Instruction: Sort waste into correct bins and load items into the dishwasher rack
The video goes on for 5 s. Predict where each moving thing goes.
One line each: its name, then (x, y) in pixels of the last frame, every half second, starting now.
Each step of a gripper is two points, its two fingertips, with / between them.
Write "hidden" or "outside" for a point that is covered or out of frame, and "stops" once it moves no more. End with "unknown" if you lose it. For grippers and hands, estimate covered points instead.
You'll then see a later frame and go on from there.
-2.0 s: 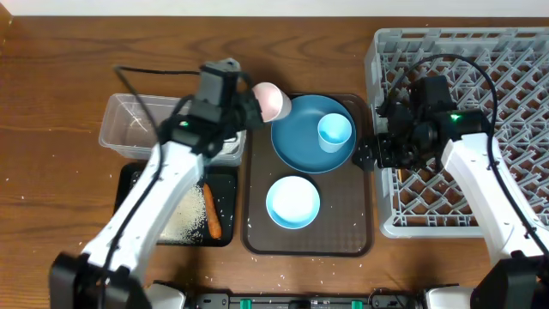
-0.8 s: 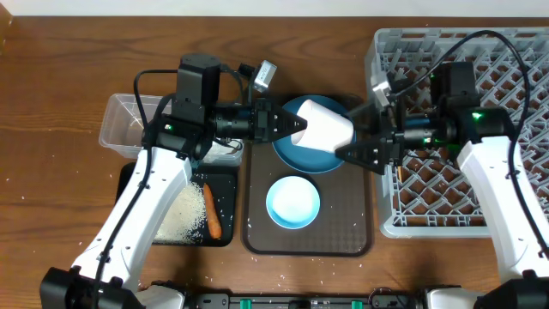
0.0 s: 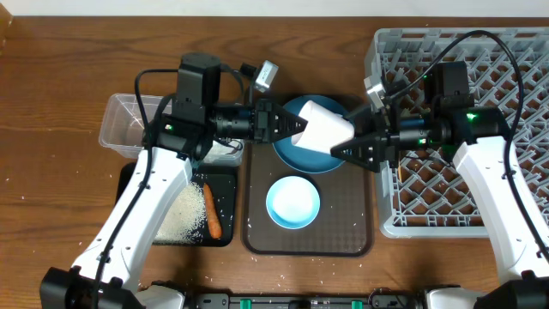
pink cup: (323, 129) (323, 123) (323, 119) (371, 103) (405, 98) (434, 95) (437, 104) (431, 112) (425, 116) stops
robot's left gripper: (306, 125)/(307, 125) (305, 125)/(308, 124) (292, 116)/(300, 113) (264, 117)/(280, 109) (261, 121)/(283, 110) stops
robot's right gripper: (332, 152)/(329, 131) (331, 142)/(329, 123) (332, 138)/(332, 121) (371, 111)/(386, 109) (430, 102)/(455, 107) (433, 103)/(458, 109) (424, 112)/(448, 117) (423, 117)/(451, 122) (424, 116)/(454, 121) (411, 100)/(443, 106) (389, 101)/(426, 108)

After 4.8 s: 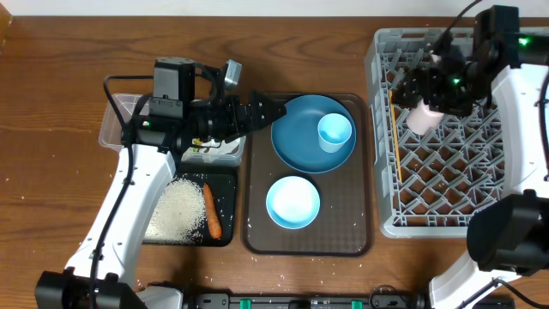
light blue cup: (334, 132) (334, 132) (334, 132) (334, 132) (327, 124) (316, 112) (305, 99) (298, 104) (297, 107) (302, 113) (305, 114)
robot's left gripper: (261, 121)/(284, 110) (259, 110)/(285, 99) (305, 120)/(332, 117) (307, 130)/(330, 128) (311, 136)/(320, 136) (313, 133)/(314, 133) (289, 102)/(290, 101) (283, 106)/(283, 106) (284, 108)/(285, 108) (288, 115)/(289, 114) (295, 117)/(295, 117)
robot's right gripper: (391, 101)/(427, 108) (389, 101)/(425, 108) (389, 101)/(425, 108) (389, 101)/(425, 108) (389, 101)/(425, 108) (389, 101)/(425, 108) (389, 101)/(425, 108) (385, 102)/(418, 115) (341, 129)/(350, 118) (312, 137)/(318, 116) (311, 127)/(315, 116)

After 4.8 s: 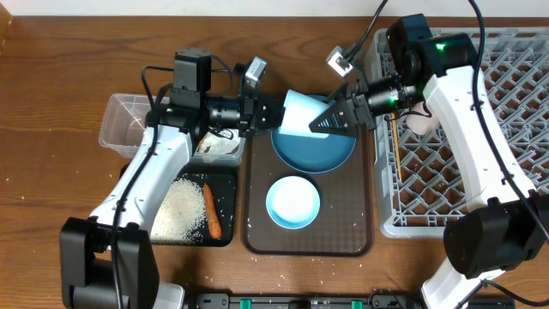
light blue cup: (305, 116) (303, 110) (303, 105) (310, 107) (344, 117) (411, 136) (451, 149) (456, 150) (451, 149) (447, 148) (443, 147)
robot's left gripper: (295, 118)/(295, 117) (294, 116)/(295, 116) (297, 117)/(299, 116) (293, 115)/(298, 110) (276, 106)/(282, 100) (262, 127)/(271, 120) (254, 132)/(264, 126) stops
robot's right gripper: (311, 128)/(315, 116) (310, 123)/(314, 112) (310, 115)/(314, 104) (318, 112)/(323, 103) (344, 118)/(358, 116) (411, 132)/(434, 140) (449, 143)/(475, 154) (452, 140)/(478, 150) (435, 143)/(461, 152) stops

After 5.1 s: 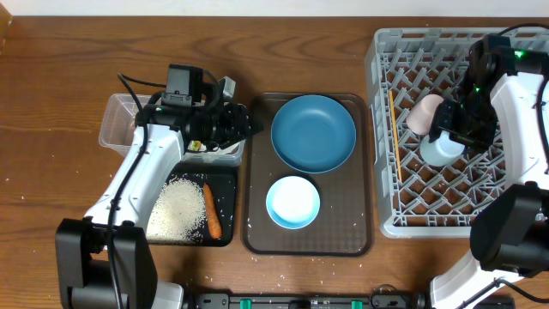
light blue cup: (443, 147) (436, 150) (430, 153) stops
light blue bowl: (293, 203) (293, 203) (293, 203) (293, 203) (293, 203) (293, 203) hidden hidden (277, 192) (301, 160) (341, 106)
robot's left gripper: (251, 132)/(262, 126) (250, 130)/(262, 125) (222, 125)/(243, 110) stops
robot's right gripper: (432, 140)/(460, 150) (426, 138)/(460, 150) (346, 137)/(371, 139) (280, 185)/(306, 174) (260, 207)/(280, 198) (269, 219)/(282, 213) (271, 221)/(277, 218) (271, 215)/(271, 215) (264, 212)/(264, 212) (254, 152)/(254, 152) (350, 47)/(350, 47)

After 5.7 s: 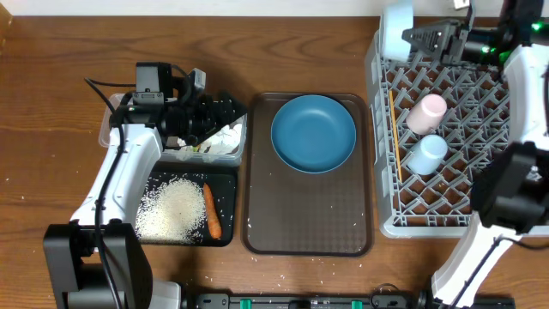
pink cup: (426, 114) (426, 114) (426, 114) (426, 114) (426, 114) (426, 114) (426, 114) (426, 114) (426, 114) (431, 115) (437, 116)
light blue bowl: (396, 30) (402, 43) (405, 51) (401, 53) (396, 61) (400, 68) (404, 76) (406, 79) (407, 79) (413, 80) (421, 81)
robot's right gripper: (401, 37)/(401, 37) (402, 49)/(402, 49) (412, 56)/(412, 56) (411, 51)/(411, 51) (402, 62)/(402, 62) (412, 68)/(412, 68) (426, 76)/(428, 77) (433, 66)/(436, 68) (394, 67)/(399, 67) (403, 77)/(409, 75) (422, 73)/(432, 71)

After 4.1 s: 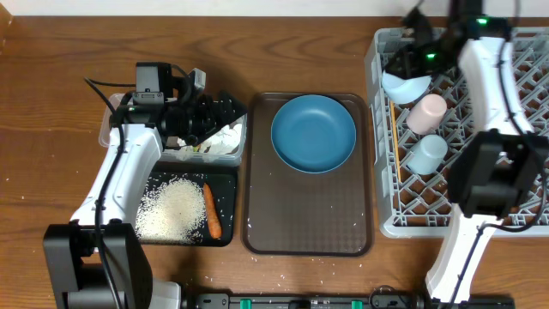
pink cup: (426, 114) (432, 115) (438, 117) (438, 117) (438, 117) (436, 118) (434, 117) (429, 114) stops
light blue cup: (426, 154) (432, 156) (437, 157) (437, 157) (437, 158) (436, 158) (434, 157) (428, 154) stops
light blue bowl: (407, 79) (415, 80) (423, 82) (421, 78) (423, 79) (422, 80) (419, 79) (413, 78) stops
robot's left gripper: (220, 126)/(245, 108) (220, 126)/(245, 108) (220, 126)/(245, 108) (220, 126)/(245, 108) (220, 126)/(245, 108) (220, 126)/(245, 108) (220, 126)/(245, 108) (220, 126)/(245, 108) (220, 126)/(245, 108) (220, 120)/(245, 103) (195, 91)/(210, 65)
robot's right gripper: (384, 71)/(390, 70) (408, 75)/(414, 74) (420, 70)/(431, 68) (386, 81)/(404, 78) (387, 98)/(394, 98) (388, 100)/(392, 100) (386, 95)/(388, 95) (381, 96)/(384, 96) (369, 102)/(391, 96) (345, 97)/(367, 90) (293, 122)/(313, 110)

